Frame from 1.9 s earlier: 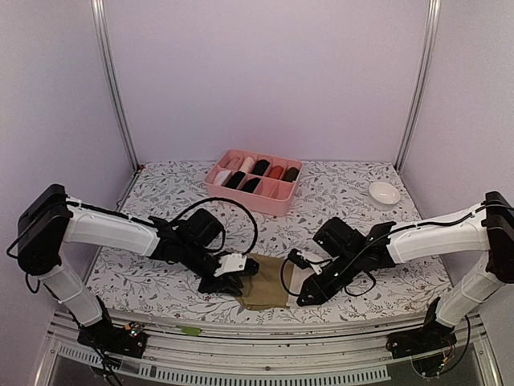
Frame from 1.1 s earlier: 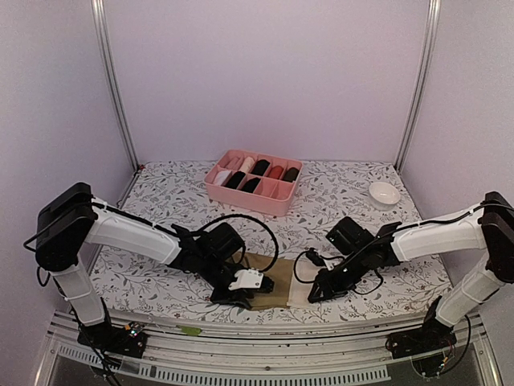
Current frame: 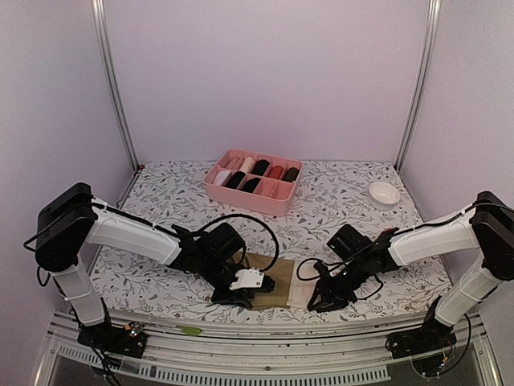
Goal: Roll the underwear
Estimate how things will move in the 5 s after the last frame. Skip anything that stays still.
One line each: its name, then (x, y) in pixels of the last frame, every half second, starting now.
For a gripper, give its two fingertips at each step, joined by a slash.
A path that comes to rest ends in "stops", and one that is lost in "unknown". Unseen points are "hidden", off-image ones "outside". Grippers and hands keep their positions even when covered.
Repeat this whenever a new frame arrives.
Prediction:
robot's right gripper: (309, 308)/(317, 310) (310, 304)/(318, 306) (318, 305)/(319, 305) (319, 305)/(323, 306) (318, 306)/(322, 307) (319, 309)/(320, 309) (320, 305)/(320, 305) (321, 305)/(321, 305) (321, 304)/(321, 304) (321, 304)/(321, 304) (322, 300)/(322, 300)

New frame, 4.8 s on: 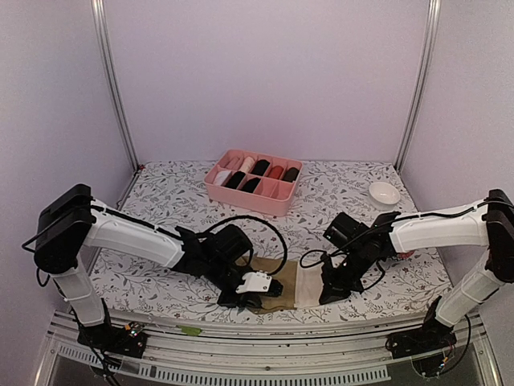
robot's left gripper: (260, 305)/(259, 306) (261, 303)/(260, 304) (262, 308)/(262, 308) (256, 291)/(252, 300) (216, 240)/(218, 245) (216, 256)/(218, 257) (212, 267)/(216, 266) (213, 265)/(215, 265) (214, 261)/(218, 259) (220, 269)/(224, 267) (227, 271)/(227, 271)
robot's right gripper: (321, 301)/(322, 301) (325, 299)/(325, 300) (327, 299)/(327, 299) (311, 290)/(318, 291) (272, 270)/(278, 271) (233, 254)/(243, 254) (221, 259)/(232, 258) (226, 265)/(229, 265) (232, 265)/(235, 265) (288, 270)/(291, 270) (300, 275)/(301, 275)

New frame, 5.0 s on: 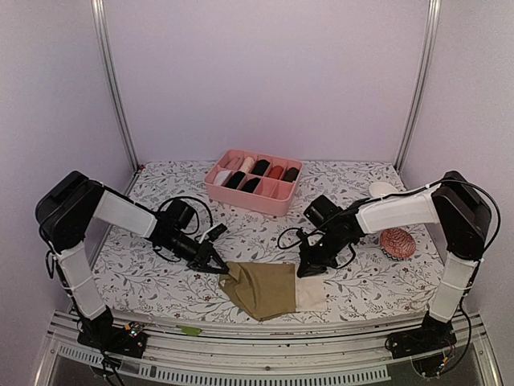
tan underwear with cream waistband: (275, 288) (276, 289) (268, 279) (259, 271) stops
robot's left gripper: (227, 271)/(228, 271) (223, 281)/(224, 281) (223, 250)/(223, 250) (198, 219)/(209, 227) (226, 202)/(235, 225) (221, 198)/(234, 220) (211, 199)/(225, 222) (219, 229)/(223, 244) (205, 242)/(207, 252) (200, 222)/(205, 246) (235, 288)/(229, 305)
robot's right gripper: (299, 274)/(300, 274) (301, 276)/(302, 276) (290, 264)/(294, 264) (307, 256)/(314, 259) (303, 247)/(313, 248) (295, 256)/(302, 252) (302, 258)/(302, 258) (304, 260)/(304, 260) (304, 260)/(304, 260) (310, 255)/(317, 254) (317, 258)/(324, 258)

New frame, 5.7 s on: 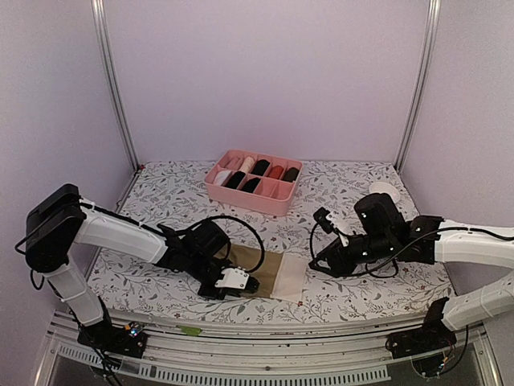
tan underwear with cream waistband: (257, 272) (254, 277) (253, 279) (251, 279) (249, 281) (252, 281) (250, 281) (252, 279) (253, 276) (252, 274) (251, 271)
robot's left gripper: (237, 294)/(236, 295) (230, 302)/(229, 303) (228, 302)/(227, 303) (226, 302)/(226, 302) (225, 295)/(224, 295) (228, 287)/(227, 288) (226, 290)/(226, 290) (226, 287)/(225, 288) (237, 268)/(236, 268) (242, 261)/(242, 261) (246, 254)/(246, 254)
robot's right gripper: (310, 266)/(318, 258) (293, 317)/(297, 303) (287, 315)/(291, 302) (276, 312)/(277, 311) (281, 310)/(281, 310) (283, 314)/(285, 308) (278, 319)/(279, 314) (285, 309)/(285, 309) (293, 294)/(294, 294) (298, 282)/(299, 282) (300, 278)/(300, 278)

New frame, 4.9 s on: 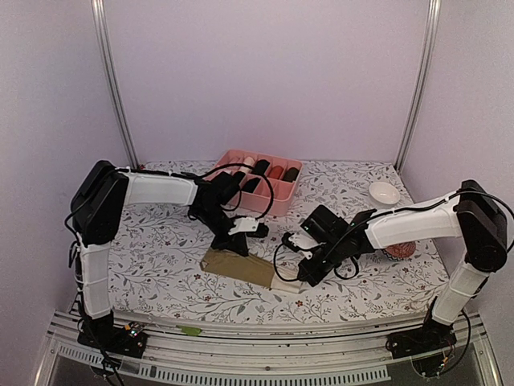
tan underwear with cream waistband: (251, 271) (251, 271) (253, 270) (255, 267) (261, 259) (264, 255) (264, 255) (257, 268) (257, 269) (258, 270) (261, 274)
robot's left gripper: (246, 254)/(245, 254) (241, 242)/(239, 252) (195, 162)/(208, 188) (207, 272)/(209, 288) (217, 264)/(219, 269) (235, 226)/(238, 233) (217, 235)/(220, 244) (214, 263)/(214, 274) (216, 285)/(213, 297) (211, 267)/(209, 280) (219, 288)/(215, 300)
robot's right gripper: (300, 277)/(300, 277) (302, 277)/(310, 271) (301, 225)/(328, 216) (287, 231)/(312, 223) (299, 250)/(323, 243) (300, 268)/(312, 264) (274, 267)/(285, 268) (259, 300)/(264, 300) (254, 282)/(263, 282) (245, 292)/(252, 293) (253, 297)/(260, 298)

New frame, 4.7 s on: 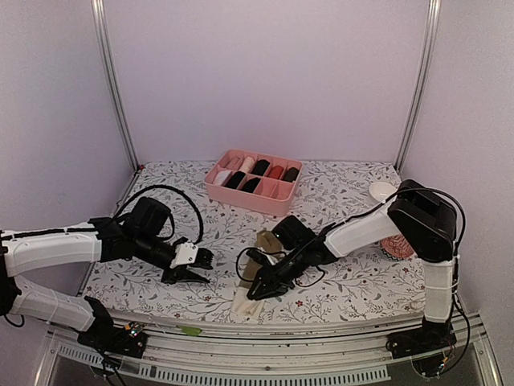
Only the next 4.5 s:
robot's left gripper: (212, 270)/(209, 283) (227, 294)/(222, 306) (238, 305)/(229, 319) (243, 310)/(241, 312) (247, 301)/(247, 301) (244, 285)/(244, 285) (240, 278)/(240, 278) (240, 278)/(240, 278) (241, 274)/(241, 275) (232, 259)/(230, 274)
robot's right gripper: (250, 298)/(256, 299) (250, 289)/(256, 290) (252, 305)/(256, 306) (254, 306)/(258, 307) (271, 288)/(280, 287) (282, 282)/(292, 277) (263, 283)/(271, 279) (244, 272)/(250, 269) (250, 292)/(256, 290) (247, 293)/(254, 291)

